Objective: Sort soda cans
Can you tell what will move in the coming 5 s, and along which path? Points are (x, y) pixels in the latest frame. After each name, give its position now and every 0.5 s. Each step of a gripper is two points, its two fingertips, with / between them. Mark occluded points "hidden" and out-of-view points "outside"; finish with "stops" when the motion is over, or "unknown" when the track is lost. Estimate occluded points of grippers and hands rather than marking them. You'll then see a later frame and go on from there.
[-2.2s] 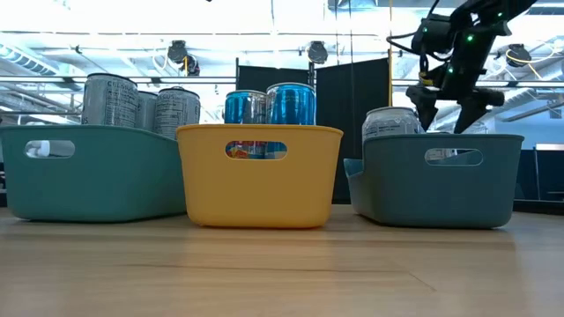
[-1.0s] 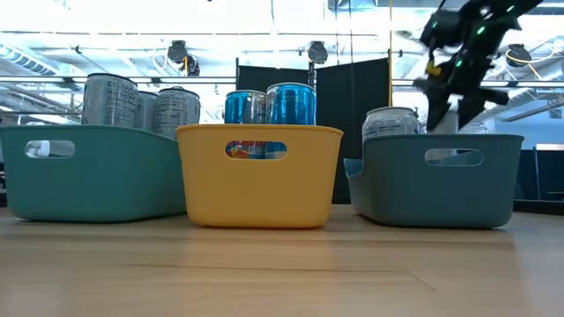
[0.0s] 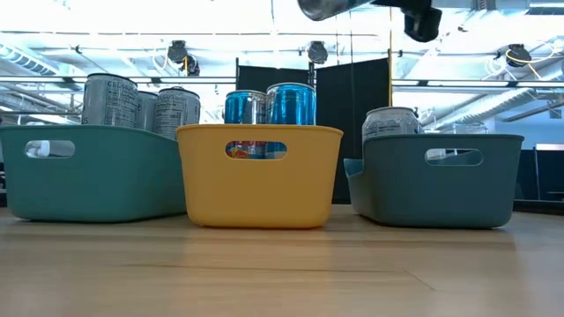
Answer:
white and blue Celsius can: (339, 1) (346, 33) (353, 65) (360, 97) (365, 102) (369, 108) stops
robot's right gripper: outside/(362, 4) outside/(344, 12) outside/(343, 25) (338, 51)/(350, 80) (334, 50)/(349, 81) (344, 53)/(354, 83) outside/(341, 29) outside outside outside outside

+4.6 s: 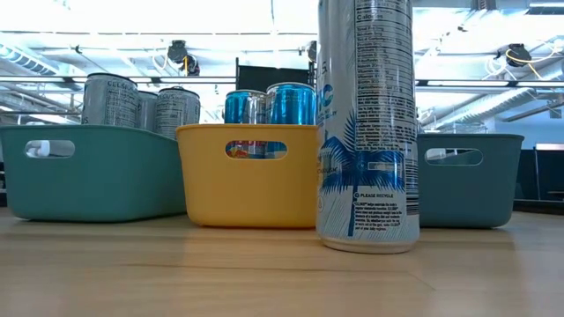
white and blue Celsius can: (368, 110) (368, 110) (368, 110) (368, 110) (368, 110) (368, 110) (368, 110) (368, 110) (368, 110) (283, 67) (199, 24)
robot's left gripper: outside outside outside outside outside outside (352, 15)/outside (369, 44)/outside (373, 41)/outside outside outside

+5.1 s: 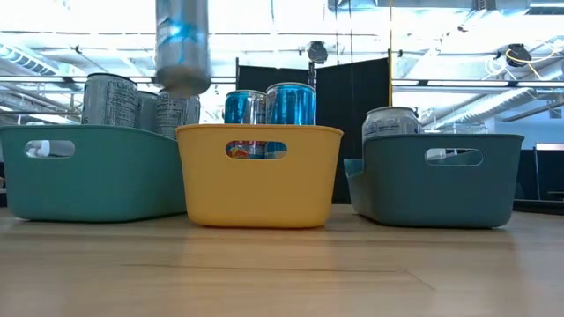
white and blue Celsius can: (182, 16) (168, 49) (154, 83) (157, 107) (141, 123) (143, 129) (150, 133) (158, 137) stops
green plastic basket: (97, 173) (97, 173) (97, 173) (102, 173) (104, 173) (105, 173) stops
robot's left gripper: outside (175, 41)/(206, 30) (156, 49)/(190, 41) (160, 67)/(196, 62) (149, 91)/(187, 92) (157, 90)/(194, 91) (159, 89)/(197, 86) (157, 97)/(197, 92) (157, 99)/(196, 96) (149, 93)/(199, 89) (164, 45)/(210, 35)

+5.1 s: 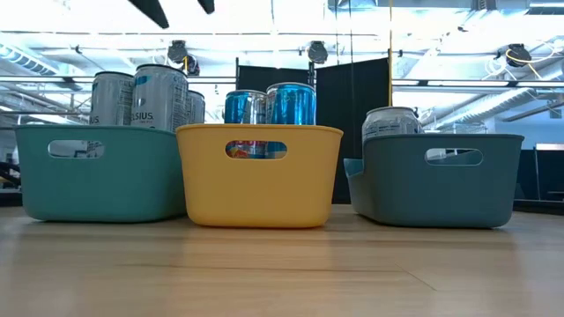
robot's left gripper: (167, 31)/(211, 18) outside outside outside outside outside outside outside outside outside outside
robot's right gripper: outside outside outside outside/(3, 38) outside outside outside outside outside/(41, 27) outside/(252, 4) (369, 40)/(364, 22)

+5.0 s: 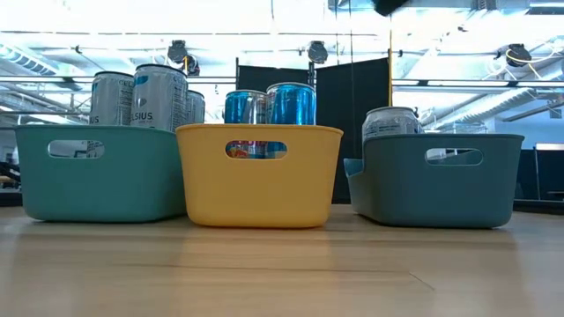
robot's right gripper: (369, 40)/(364, 22) (252, 22)/(316, 64) outside/(123, 67) outside/(41, 50) outside/(23, 63) outside/(56, 86) outside outside outside outside outside

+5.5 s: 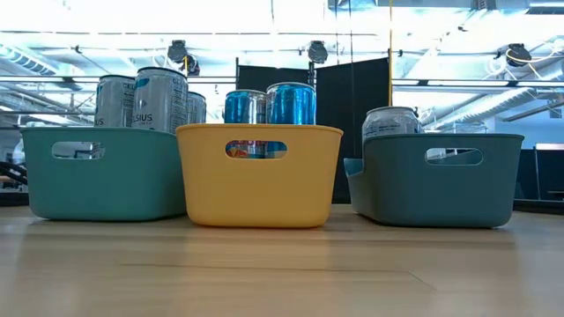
robot's right gripper: outside outside outside (540, 10)/(540, 10) outside outside outside outside outside stops

